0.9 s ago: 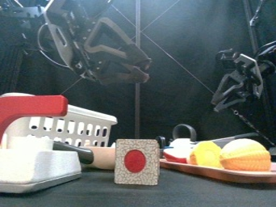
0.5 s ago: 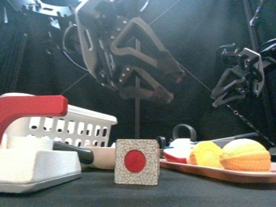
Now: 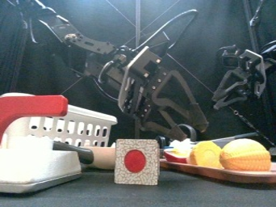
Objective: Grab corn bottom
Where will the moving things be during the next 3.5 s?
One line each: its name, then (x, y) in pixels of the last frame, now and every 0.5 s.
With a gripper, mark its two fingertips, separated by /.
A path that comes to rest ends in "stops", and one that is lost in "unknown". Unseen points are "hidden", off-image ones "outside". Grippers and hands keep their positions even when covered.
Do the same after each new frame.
red and white apple piece: (178, 155) (180, 155) (181, 155) (182, 155) stops
left gripper: (204, 130)/(185, 140) (211, 144)/(191, 152) (212, 146)/(192, 152) (212, 147)/(194, 152) (216, 146)/(199, 151) (216, 151)/(196, 154) (216, 155)/(194, 157) (216, 158)/(193, 159)

